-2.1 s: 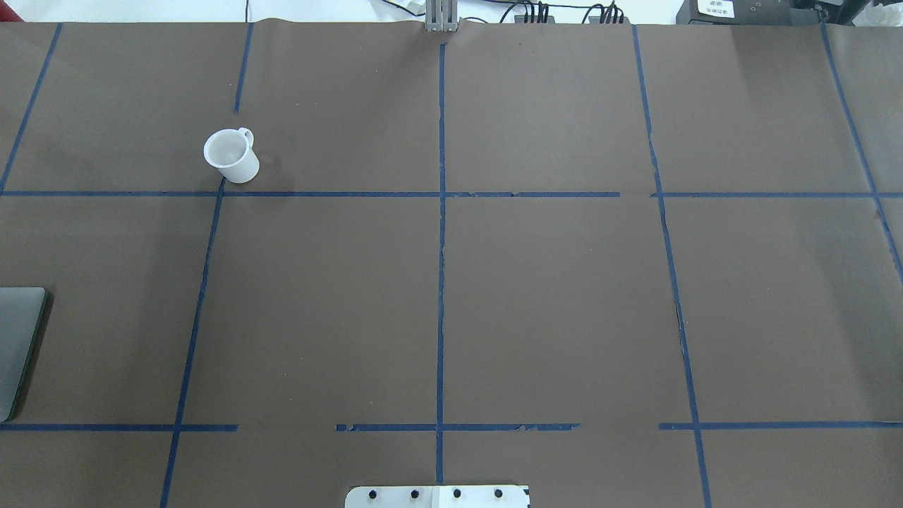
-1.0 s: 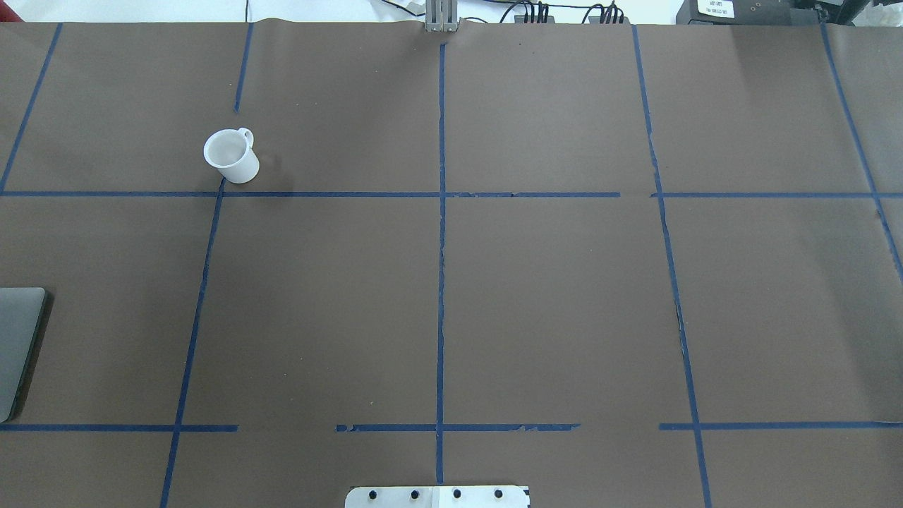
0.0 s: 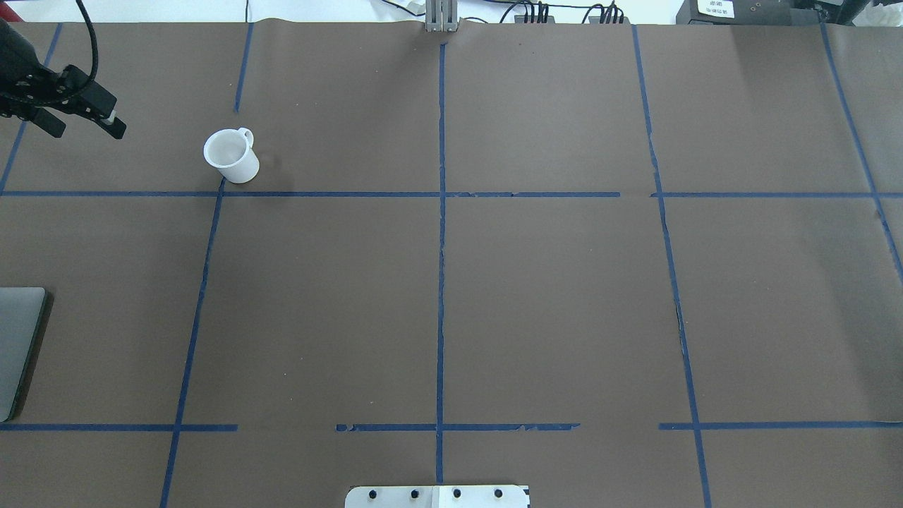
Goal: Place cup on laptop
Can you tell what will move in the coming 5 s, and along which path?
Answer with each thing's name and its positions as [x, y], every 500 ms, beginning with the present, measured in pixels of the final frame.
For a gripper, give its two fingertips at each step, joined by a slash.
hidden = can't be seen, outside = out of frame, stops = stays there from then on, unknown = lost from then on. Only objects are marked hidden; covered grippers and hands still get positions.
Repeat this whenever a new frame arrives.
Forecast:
white cup: [231, 155] [231, 155] [231, 155] [231, 155] [231, 155] [231, 155] [235, 155] [212, 128] [135, 127] [38, 175] hidden
robot's left gripper: [89, 132]/[142, 131] [144, 107]/[197, 108] [189, 95]/[237, 96] [218, 105]/[264, 107] [228, 124]/[273, 127] [233, 137]/[275, 140] [247, 141]/[264, 142] [230, 107]/[238, 108] [158, 90]/[167, 91] [35, 161]/[45, 161] outside

